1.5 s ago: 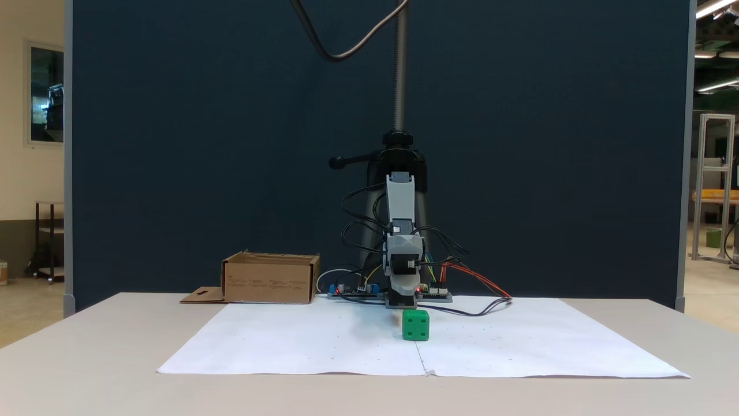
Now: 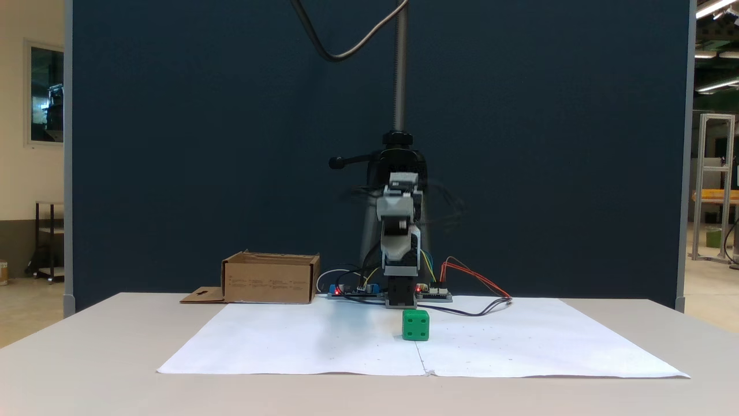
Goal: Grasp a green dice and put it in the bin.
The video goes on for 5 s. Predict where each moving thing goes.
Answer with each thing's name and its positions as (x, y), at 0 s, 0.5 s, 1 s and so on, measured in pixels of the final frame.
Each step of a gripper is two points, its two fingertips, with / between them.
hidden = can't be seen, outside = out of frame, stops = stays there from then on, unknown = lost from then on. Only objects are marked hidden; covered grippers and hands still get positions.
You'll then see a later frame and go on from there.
green dice: (416, 325) (416, 325) (416, 325) (416, 325) (416, 325) (416, 325) (416, 325) (416, 325) (416, 325) (416, 324) (399, 306)
robot gripper: (395, 252)/(395, 260) (401, 248)/(401, 254) (406, 245)/(406, 248) (410, 258)/(410, 261) (415, 276)/(413, 278) (415, 297)/(413, 295) (414, 312)/(413, 309) (413, 324)/(412, 318) (412, 332)/(412, 326) (413, 338)/(413, 330) (393, 321)/(399, 314)

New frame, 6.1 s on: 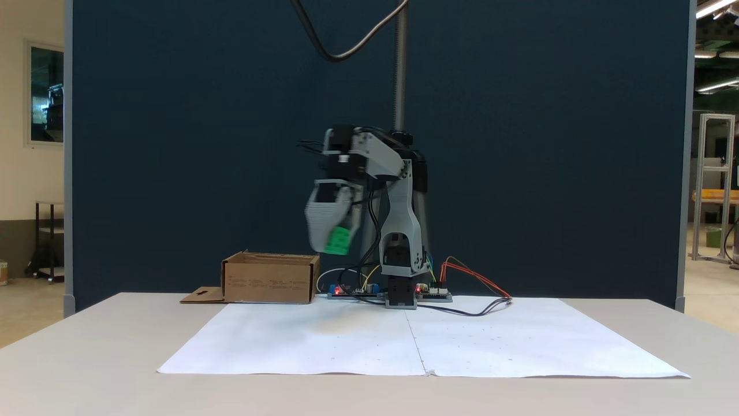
green dice: (336, 240) (311, 237) (286, 235) hidden hidden hidden hidden hidden hidden hidden hidden
robot gripper: (319, 251)/(345, 248) (294, 246)/(322, 246) (270, 241)/(298, 244) (255, 230)/(287, 238) (259, 213)/(293, 228) (306, 185)/(335, 214) (415, 193)/(413, 215) (412, 236)/(412, 256) (402, 240)/(403, 267) (403, 290)/(403, 306) (402, 289)/(402, 304)

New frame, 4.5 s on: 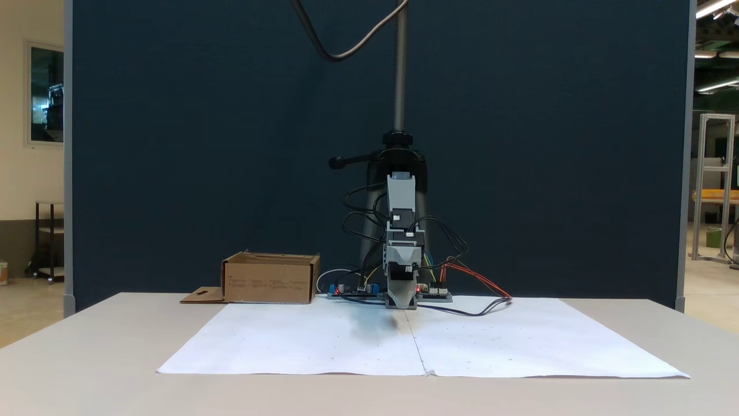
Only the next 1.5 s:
robot gripper: (403, 290)/(403, 306) (402, 289)/(402, 304) (401, 260)/(401, 276) (400, 230)/(400, 246)

